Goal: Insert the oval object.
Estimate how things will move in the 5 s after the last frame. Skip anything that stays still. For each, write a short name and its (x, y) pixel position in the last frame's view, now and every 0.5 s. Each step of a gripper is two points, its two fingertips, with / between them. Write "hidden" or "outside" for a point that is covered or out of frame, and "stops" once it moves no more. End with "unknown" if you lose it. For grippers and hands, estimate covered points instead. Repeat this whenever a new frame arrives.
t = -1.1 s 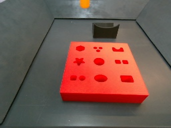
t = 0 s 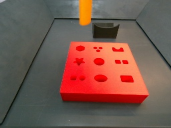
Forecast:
orange oval peg: (85, 5) (94, 9) (94, 17) (93, 25) (97, 42) (105, 49) (111, 55) (108, 59) (104, 61) (102, 64) (105, 65)
gripper: outside outside (99, 11)/(90, 6) (94, 21)/(91, 15) (99, 47)/(98, 38) (112, 53)/(113, 44) (111, 55)/(112, 46) (110, 60)/(109, 50) (106, 62)/(105, 53) (103, 65)/(102, 55) (107, 67)/(105, 57)

